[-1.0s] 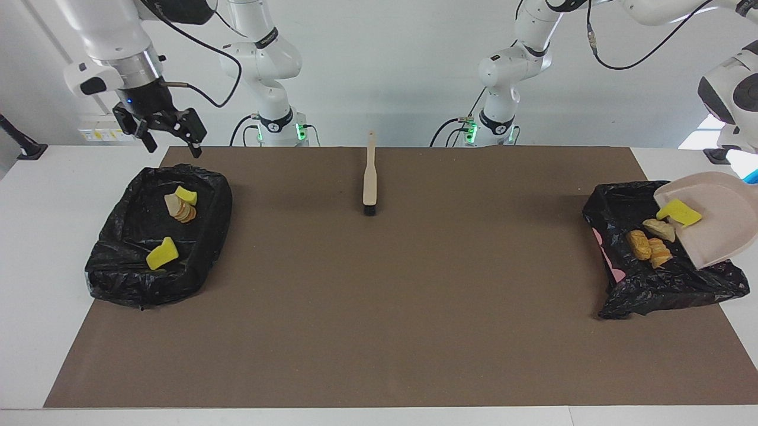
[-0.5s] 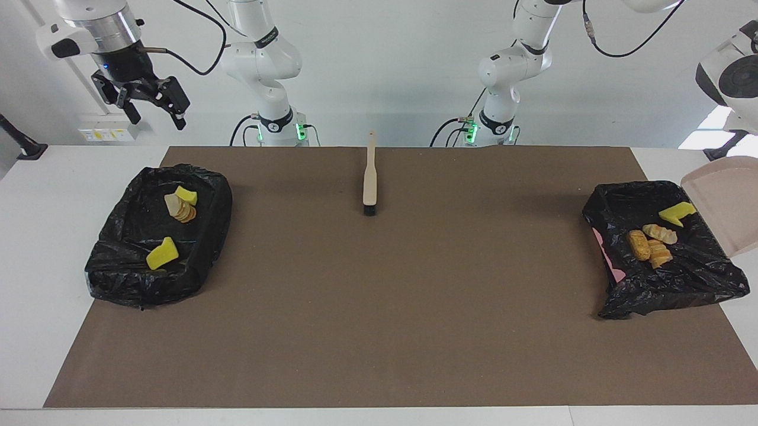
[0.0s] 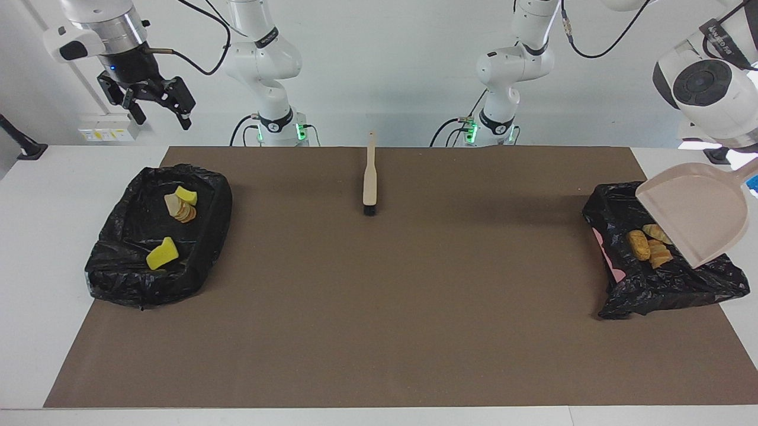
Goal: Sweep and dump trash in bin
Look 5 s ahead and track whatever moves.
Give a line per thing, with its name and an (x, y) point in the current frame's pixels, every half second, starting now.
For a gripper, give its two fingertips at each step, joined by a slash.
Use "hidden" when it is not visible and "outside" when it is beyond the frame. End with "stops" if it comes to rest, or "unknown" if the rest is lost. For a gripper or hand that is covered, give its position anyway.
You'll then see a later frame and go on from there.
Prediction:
beige dustpan: (698, 209) (651, 219) (572, 232) (507, 234) (449, 236) (403, 266) (387, 276) (377, 279) stops
robot's left gripper: (750, 151)/outside (659, 162)/(674, 168) (576, 170)/(591, 172) (497, 169)/(511, 170) (432, 176)/(445, 177) (388, 215)/(399, 215) (377, 218)/(388, 219) (369, 226)/(389, 226) (403, 229)/(437, 226) (480, 236)/(516, 232) (549, 208)/(588, 208)

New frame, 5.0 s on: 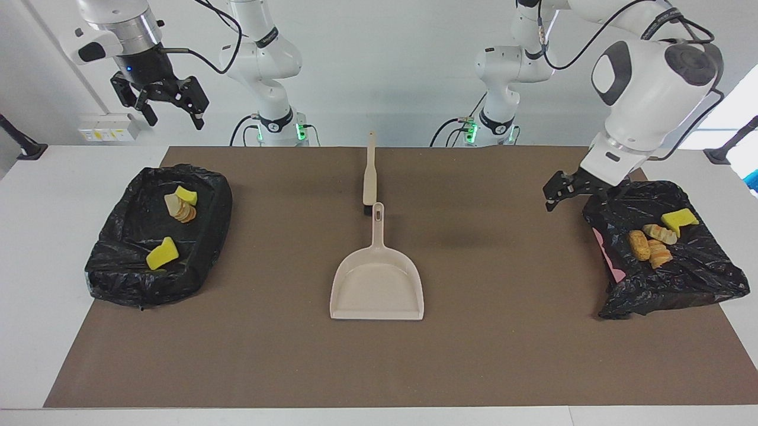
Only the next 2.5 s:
robot's left gripper: (551, 207)/(590, 207) (579, 178)/(620, 180) (581, 162)/(623, 165) stops

